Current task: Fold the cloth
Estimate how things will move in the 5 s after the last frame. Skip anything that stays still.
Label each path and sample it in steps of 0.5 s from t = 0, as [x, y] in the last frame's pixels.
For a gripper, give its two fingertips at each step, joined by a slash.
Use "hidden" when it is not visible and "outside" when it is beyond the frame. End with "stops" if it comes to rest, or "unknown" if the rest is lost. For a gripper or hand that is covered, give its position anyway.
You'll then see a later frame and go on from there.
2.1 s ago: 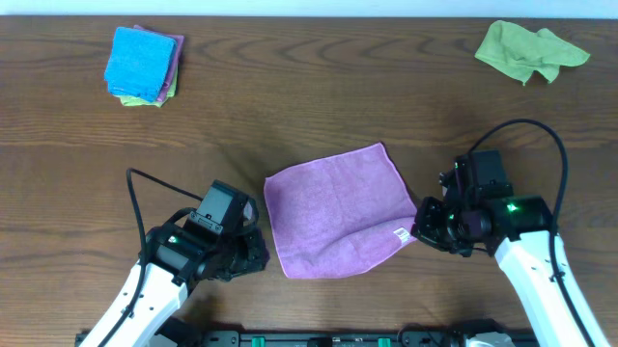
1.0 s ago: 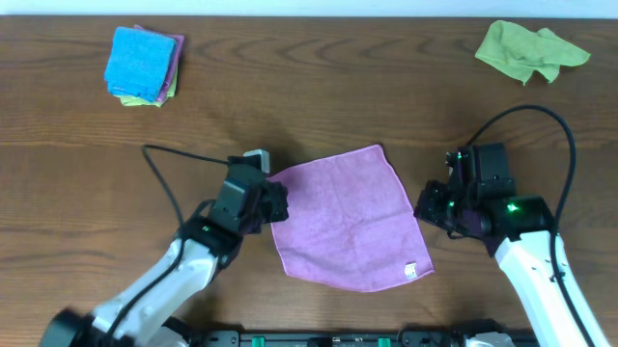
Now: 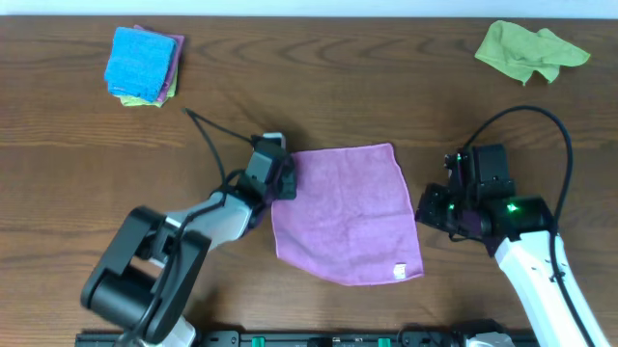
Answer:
purple cloth with white tag: [345, 213] [333, 200] [331, 198] [331, 198] [331, 198] [331, 198] [331, 198] [331, 198] [331, 199] [331, 203] [331, 206]
robot's left gripper: [287, 169]/[288, 169] [285, 144]/[286, 144] [243, 158]/[247, 158] [245, 173]/[281, 169] [254, 187]/[287, 184] [249, 200]/[281, 194] [256, 195]/[286, 191] [262, 204]/[289, 200] [269, 215]/[293, 209] [277, 245]/[299, 234] [282, 260]/[300, 244]
robot's right gripper: [423, 209]/[423, 209] [424, 210]/[424, 210] [420, 213]/[420, 213] [409, 231]/[409, 231] [403, 210]/[403, 210] [373, 182]/[373, 182] [360, 192]/[360, 192] stops

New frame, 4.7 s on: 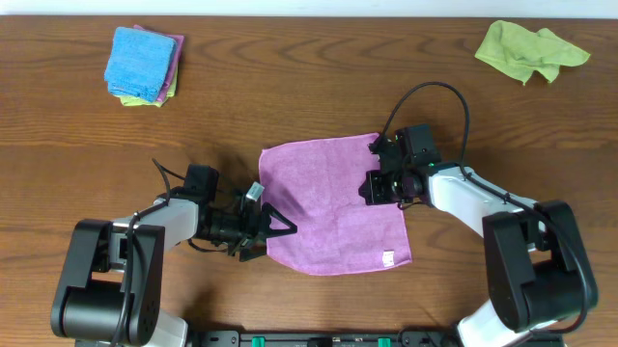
robot's left gripper: [280, 250]/[300, 237] [277, 272]/[298, 257] [276, 286]/[302, 278] [280, 275]/[305, 271] [295, 276]/[321, 278] [289, 287]/[317, 287] [286, 291]/[301, 291] [291, 285]/[292, 285] [286, 282]/[286, 282] [271, 266]/[272, 266] [270, 264]/[271, 265]
robot's right gripper: [361, 192]/[361, 192] [361, 191]/[361, 191] [361, 191]/[361, 191] [361, 191]/[361, 191] [361, 191]/[361, 191] [361, 191]/[361, 191] [362, 191]/[362, 191] [362, 191]/[362, 191] [362, 191]/[362, 191] [363, 190]/[363, 190] [399, 245]/[414, 248]

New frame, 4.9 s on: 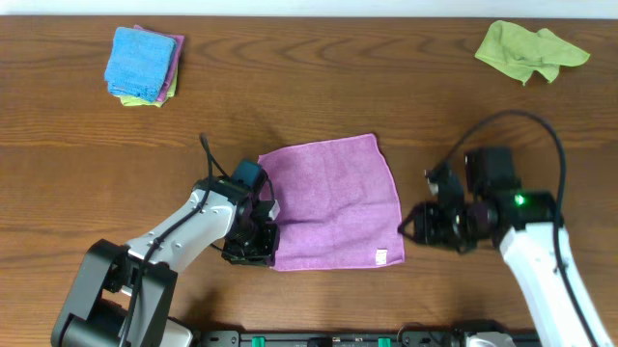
robot's left gripper: [271, 265]/[271, 265] [272, 262]/[273, 262] [272, 262]/[273, 262] [272, 262]/[273, 262] [272, 262]/[273, 262] [273, 260]/[273, 260] [267, 245]/[281, 245] [266, 253]/[282, 253] [265, 272]/[281, 273] [269, 278]/[285, 278] [275, 272]/[289, 271]
robot's right gripper: [400, 233]/[414, 236] [398, 262]/[413, 269] [395, 259]/[406, 266] [396, 260]/[403, 265] [396, 257]/[399, 260] [393, 244]/[393, 244] [394, 221]/[394, 221] stops

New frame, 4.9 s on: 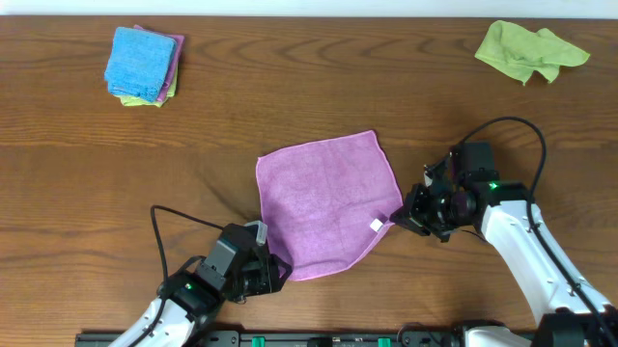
purple cloth with white tag: [324, 204] [324, 198] [324, 191] [324, 184] [322, 177] [321, 170] stops
robot's left gripper: [274, 271]/[290, 270] [285, 271]/[286, 271] [292, 249]/[292, 249] [274, 217]/[274, 217] [269, 186]/[269, 186] [263, 158]/[263, 158] [261, 168]/[262, 168] [264, 151]/[265, 151] [263, 170]/[263, 170] [250, 160]/[273, 155] [265, 155]/[266, 155]
robot's right gripper: [393, 218]/[393, 218] [392, 218]/[392, 218] [391, 212]/[391, 212] [379, 181]/[379, 181] [367, 153]/[367, 153] [364, 133]/[364, 133] [366, 149]/[366, 149] [372, 134]/[372, 134] [381, 148]/[381, 148] [387, 142]/[389, 143] [375, 132]/[375, 132]

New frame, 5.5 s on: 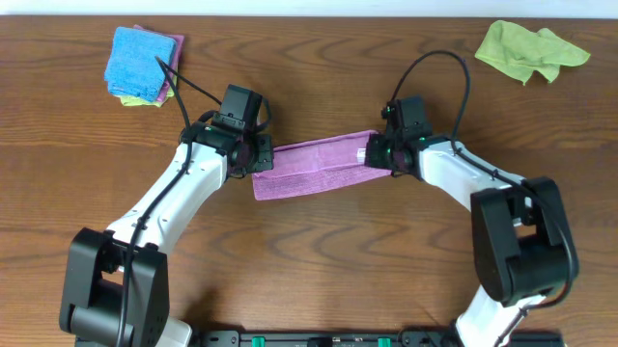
purple cloth with white tag: [322, 166] [316, 172] [310, 178] [309, 180] [309, 180] [309, 182] [335, 181] [366, 176] [351, 177] [340, 179] [327, 181]
robot's left gripper: [260, 157]/[261, 157] [260, 157]/[261, 157] [260, 171]/[261, 171] [259, 180]/[260, 180] [259, 181]/[259, 181] [259, 181]/[260, 181] [238, 167]/[238, 167] [215, 173]/[216, 173] [216, 185]/[217, 185] [215, 189]/[216, 189] [232, 179]/[233, 179]
robot's right gripper: [374, 155]/[374, 155] [373, 172]/[373, 172] [364, 182]/[366, 182] [396, 158]/[430, 171] [374, 172]/[397, 182] [348, 174]/[359, 179] [388, 184]/[388, 184] [406, 158]/[406, 158] [352, 167]/[352, 167] [334, 163]/[334, 163] [320, 168]/[320, 168]

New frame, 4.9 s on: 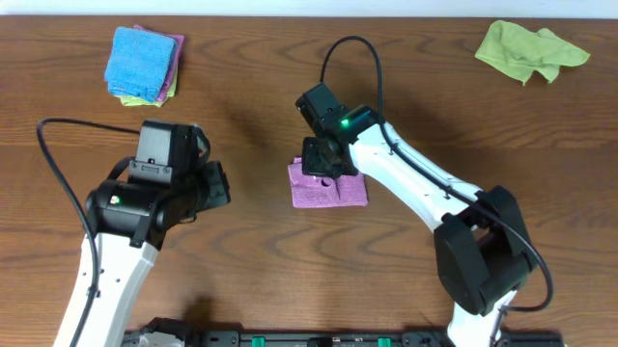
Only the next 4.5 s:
purple cloth with white tag: [327, 181] [327, 181] [326, 182] [321, 184] [318, 187] [315, 188] [311, 188] [304, 189] [294, 187] [294, 185]
robot's left gripper: [219, 181]/[220, 180] [267, 180]/[267, 179] [290, 185]/[290, 185] [296, 189]/[297, 189] [291, 193]/[291, 193] [291, 194]/[292, 193] [269, 170]/[270, 169] [201, 182]/[202, 182] [199, 197]/[200, 197] [197, 210]/[217, 198]
robot's right gripper: [320, 168]/[320, 168] [319, 168]/[319, 168] [318, 168]/[318, 168] [313, 170]/[313, 170] [307, 172]/[307, 172] [297, 175]/[297, 175] [297, 175]/[297, 175] [294, 173]/[294, 173] [256, 176]/[268, 177] [293, 168]/[293, 168]

